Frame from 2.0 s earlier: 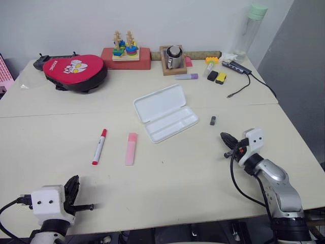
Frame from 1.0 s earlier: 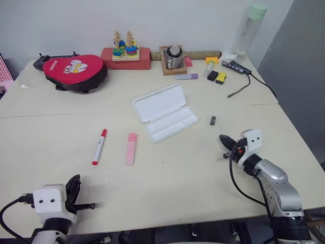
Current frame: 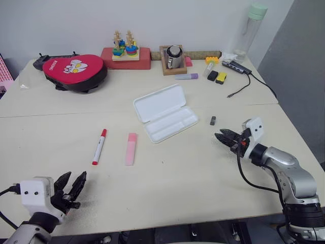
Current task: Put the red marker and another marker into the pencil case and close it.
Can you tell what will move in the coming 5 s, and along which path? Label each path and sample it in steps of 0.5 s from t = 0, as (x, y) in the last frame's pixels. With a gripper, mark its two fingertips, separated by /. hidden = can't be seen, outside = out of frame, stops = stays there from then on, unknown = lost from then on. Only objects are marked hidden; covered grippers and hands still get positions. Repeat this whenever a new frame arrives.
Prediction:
white plastic pencil case: (166, 113) (166, 113) (163, 113) (162, 114) (162, 114) (164, 115) (169, 116) (167, 128) (164, 138) (168, 141) (167, 143)
left gripper: (71, 172)/(86, 171) (67, 170)/(94, 171) (84, 164)/(108, 172) (92, 160)/(114, 171) (95, 160)/(117, 170) (97, 159)/(119, 169) (99, 159)/(121, 170) (101, 159)/(122, 169) (101, 157)/(122, 168) (106, 157)/(126, 168) (105, 157)/(125, 168)
right gripper: (220, 130)/(214, 134) (222, 129)/(208, 141) (196, 116)/(190, 135) (187, 115)/(185, 135) (185, 121)/(185, 138) (183, 128)/(185, 140) (185, 134)/(186, 138) (186, 145)/(187, 149) (183, 157)/(184, 161) (187, 160)/(187, 165) (183, 159)/(186, 170)

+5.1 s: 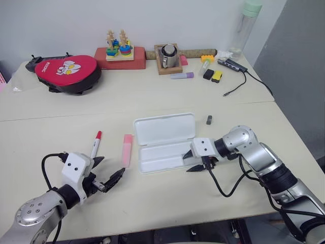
white marker with red cap: (95, 149) (95, 149) (96, 149) (98, 149) (99, 149) (118, 147) (138, 145) (157, 144) (161, 146) (165, 147) (168, 148)
left gripper: (105, 157)/(125, 168) (96, 151)/(118, 159) (91, 147)/(111, 152) (94, 149)/(108, 151) (96, 150)/(103, 150) (116, 147)/(121, 150) (135, 144)/(139, 149) (154, 141)/(157, 148) (149, 137)/(156, 150) (143, 132)/(155, 153) (130, 129)/(145, 149)
right gripper: (182, 159)/(186, 171) (184, 148)/(188, 161) (184, 139)/(188, 153) (183, 136)/(186, 150) (183, 134)/(185, 148) (187, 135)/(189, 149) (191, 136)/(194, 150) (194, 137)/(197, 151) (195, 138)/(198, 152) stops

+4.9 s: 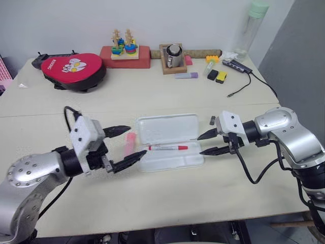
pink highlighter: (130, 149) (130, 149) (130, 149) (129, 149) (127, 149) (125, 149) (121, 147) (145, 156) (157, 158) (160, 160) (165, 163)
left gripper: (131, 128)/(147, 150) (125, 132)/(139, 145) (118, 137)/(131, 140) (123, 143)/(136, 145) (123, 147)/(135, 148) (122, 147)/(132, 148) (119, 143)/(128, 150) (146, 151)/(150, 161) (159, 152)/(161, 163) (163, 154)/(165, 166) (166, 150)/(168, 171)

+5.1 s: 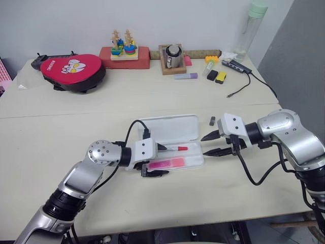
small dark grey eraser: (212, 121) (212, 121) (213, 121) (212, 121) (211, 120) (210, 120) (211, 120) (214, 119) (219, 119) (219, 118) (217, 118)
left gripper: (167, 149)/(169, 172) (149, 135)/(155, 160) (132, 123)/(145, 145) (133, 118)/(148, 141) (134, 119)/(149, 141) (136, 120)/(151, 142) (136, 120)/(151, 142) (137, 120)/(152, 142) (137, 121)/(152, 143) stops
right gripper: (201, 140)/(203, 154) (202, 134)/(202, 147) (209, 117)/(206, 128) (213, 117)/(209, 125) (209, 117)/(206, 127) (207, 117)/(203, 126) (210, 119)/(207, 124) (212, 118)/(210, 123) (219, 118)/(217, 123) stops

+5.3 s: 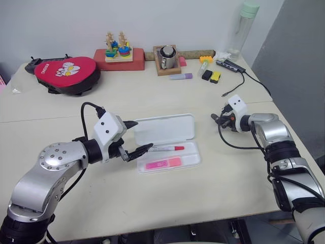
white plastic pencil case: (167, 143) (167, 143) (168, 143) (168, 143) (168, 143) (168, 143) (167, 144) (167, 144) (162, 152) (161, 160) (162, 165)
white marker with red cap: (165, 149) (165, 149) (166, 149) (166, 149) (166, 149) (166, 149) (165, 149) (165, 150) (160, 156) (159, 159) (159, 159)
pink highlighter: (164, 164) (164, 164) (165, 164) (165, 164) (165, 164) (165, 164) (163, 164) (163, 165) (158, 172) (156, 174) (156, 174)
small dark grey eraser: (215, 117) (207, 134) (197, 152) (189, 156) (189, 158) (189, 159) (188, 159) (188, 160) (184, 166) (183, 169) (183, 169)
left gripper: (138, 123)/(153, 144) (138, 123)/(153, 144) (136, 124)/(151, 144) (135, 122)/(150, 142) (134, 120)/(149, 140) (129, 115)/(145, 135) (120, 116)/(136, 136) (120, 128)/(133, 151) (120, 130)/(133, 153) (120, 129)/(133, 150) (122, 135)/(135, 157)
right gripper: (218, 118)/(216, 121) (210, 133)/(209, 137) (199, 150)/(200, 156) (192, 148)/(193, 158) (192, 139)/(193, 157) (195, 128)/(195, 151) (203, 111)/(203, 119) (191, 111)/(191, 113) (185, 119)/(185, 121) (180, 132)/(180, 134) (171, 144)/(172, 146)

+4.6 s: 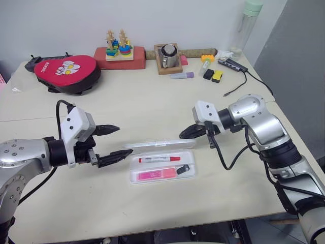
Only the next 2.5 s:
left gripper: (120, 129)/(133, 150) (123, 137)/(135, 159) (121, 137)/(134, 160) (121, 137)/(134, 160) (121, 137)/(134, 160) (92, 125)/(114, 140)
right gripper: (179, 135)/(179, 137) (169, 146)/(170, 148) (166, 157)/(166, 159) (168, 160)/(168, 162) (169, 159)/(169, 161) (180, 130)/(180, 132)

